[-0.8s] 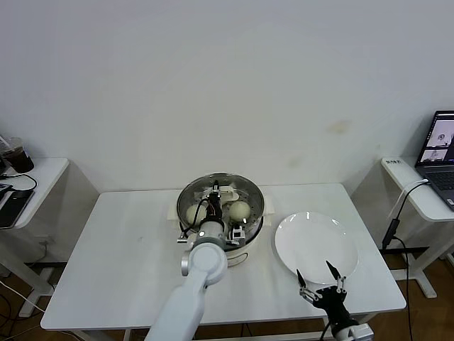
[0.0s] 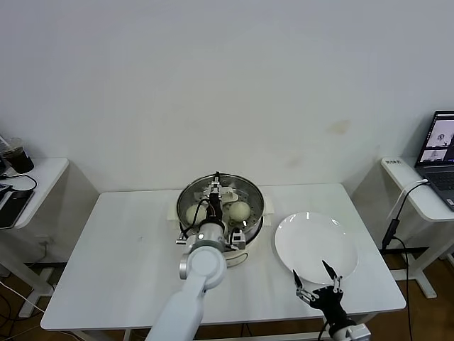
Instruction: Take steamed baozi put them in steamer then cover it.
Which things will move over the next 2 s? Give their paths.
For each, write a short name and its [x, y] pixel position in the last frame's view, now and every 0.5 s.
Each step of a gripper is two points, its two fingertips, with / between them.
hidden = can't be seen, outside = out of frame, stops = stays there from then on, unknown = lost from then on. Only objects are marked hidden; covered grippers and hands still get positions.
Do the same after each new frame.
robot's left gripper: [217, 172]/[219, 185] [216, 174]/[220, 195] [191, 188]/[207, 208] [126, 233]/[160, 242] [102, 267]/[136, 265]
robot's right gripper: [322, 262]/[294, 270] [322, 262]/[294, 271] [325, 263]/[297, 271] [329, 266]/[300, 275] [326, 274]/[297, 284]

